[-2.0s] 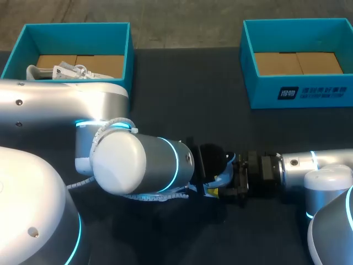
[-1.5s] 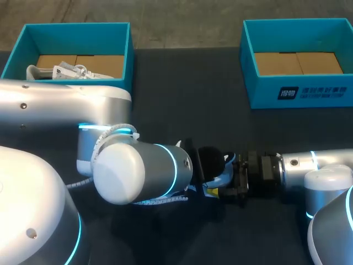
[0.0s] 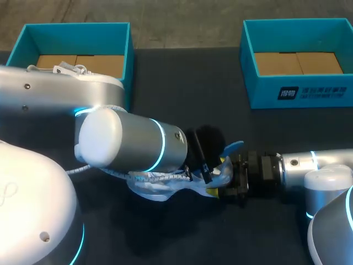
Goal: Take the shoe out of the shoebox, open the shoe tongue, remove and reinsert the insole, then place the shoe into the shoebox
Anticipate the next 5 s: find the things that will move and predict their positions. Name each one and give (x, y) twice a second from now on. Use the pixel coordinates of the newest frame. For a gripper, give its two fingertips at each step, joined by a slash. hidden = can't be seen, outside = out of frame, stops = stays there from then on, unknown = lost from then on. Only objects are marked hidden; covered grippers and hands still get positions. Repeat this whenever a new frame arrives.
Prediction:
blue and black insole: (197, 166) (205, 164) (216, 158) (226, 148) (230, 133) (226, 116) (224, 105) (218, 92) (202, 84) (200, 76) (187, 85)
robot's left gripper: (221, 158)/(222, 159) (229, 156)/(230, 157) (239, 148)/(240, 150) (245, 145)/(245, 146) (250, 122)/(250, 124) (240, 107)/(240, 108) (240, 100)/(239, 101) (230, 75)/(230, 76) (215, 63)/(215, 64) (209, 55)/(209, 56) (189, 63)/(189, 64)

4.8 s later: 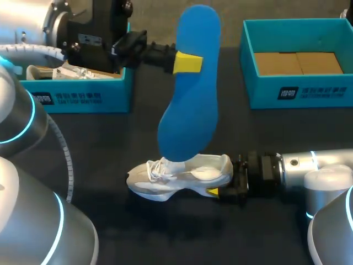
blue and black insole: (190, 87) (181, 82) stops
robot's left gripper: (201, 63)/(201, 65) (189, 60)/(188, 60) stops
robot's right gripper: (206, 190)/(206, 167) (206, 190)/(206, 167) (206, 190)/(206, 167) (211, 191)/(212, 165) (226, 190)/(227, 164) (235, 179)/(234, 153) (228, 179)/(229, 152) (218, 177)/(220, 151) (217, 179)/(219, 153) (212, 173)/(213, 148) (205, 166)/(205, 141)

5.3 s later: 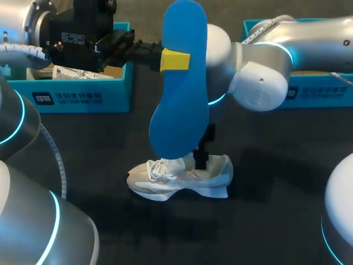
white sneaker: (182, 177) (182, 177) (182, 174) (183, 175) (180, 167) (184, 166) (188, 163) (190, 168) (193, 173) (197, 178) (197, 179)
robot's right gripper: (201, 168)/(202, 142) (199, 169)/(200, 146) (204, 162)/(204, 156) (204, 160)/(204, 159) (205, 158)/(206, 157) (210, 165)/(211, 164) (205, 170)/(207, 170) (207, 182)/(209, 181) (212, 186)/(213, 186) (206, 186)/(222, 186) (202, 169)/(234, 169)

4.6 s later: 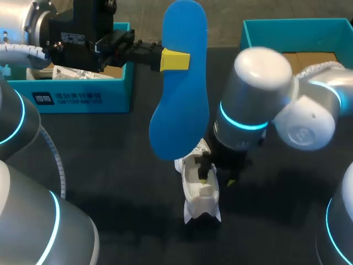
blue and black insole: (181, 83) (181, 83) (181, 83) (181, 83) (181, 83) (181, 83) (181, 83) (181, 83) (172, 67) (157, 40) (156, 43)
robot's left gripper: (189, 61)/(188, 62) (189, 61)/(188, 62) (189, 61)/(188, 62) (189, 61)/(188, 62) (189, 61)/(188, 62) (189, 61)/(188, 62) (189, 61)/(188, 62) (189, 61)/(188, 62) (180, 48)/(180, 49) (158, 23)/(158, 25) (159, 40)/(159, 42)
robot's right gripper: (204, 183)/(224, 183) (203, 168)/(235, 168) (211, 157)/(242, 162) (224, 149)/(254, 156) (237, 147)/(259, 157) (246, 135)/(257, 152) (258, 128)/(261, 148) (256, 114)/(258, 137) (253, 110)/(254, 134) stops

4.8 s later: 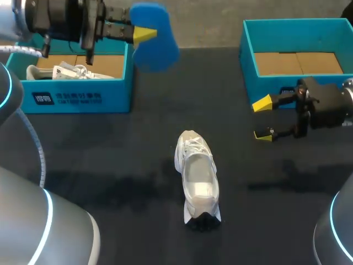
blue and black insole: (154, 38) (160, 52) (165, 67) (168, 78) (176, 93) (180, 108) (176, 110) stops
robot's left gripper: (156, 29)/(156, 31) (159, 44)/(159, 47) (164, 62)/(164, 64) (166, 84)/(166, 85) (176, 103)/(176, 104) (181, 124)/(181, 124) (176, 122)/(176, 123) stops
robot's right gripper: (253, 110)/(255, 134) (253, 110)/(255, 134) (253, 110)/(254, 134) (253, 110)/(255, 134) (253, 110)/(255, 134) (253, 110)/(255, 134) (253, 108)/(254, 131) (225, 94)/(229, 113) (203, 86)/(208, 103) (189, 92)/(192, 104) (181, 98)/(183, 107)

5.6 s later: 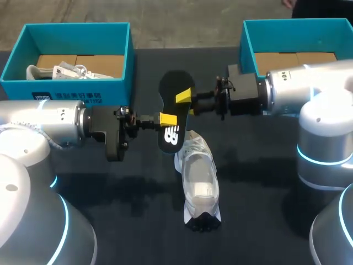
blue and black insole: (176, 111) (174, 107) (178, 110) (183, 117) (184, 120) stops
robot's left gripper: (176, 122)/(176, 122) (175, 122)/(176, 123) (161, 118)/(161, 129) (132, 100)/(124, 120) (128, 98)/(117, 118) (126, 69)/(106, 89) (159, 44)/(132, 62) (189, 38)/(156, 50) (204, 45)/(168, 49) (202, 39)/(165, 45) (177, 53)/(143, 65)
robot's right gripper: (176, 101)/(178, 107) (174, 104)/(174, 105) (177, 106)/(178, 107) (185, 116)/(186, 117) stops

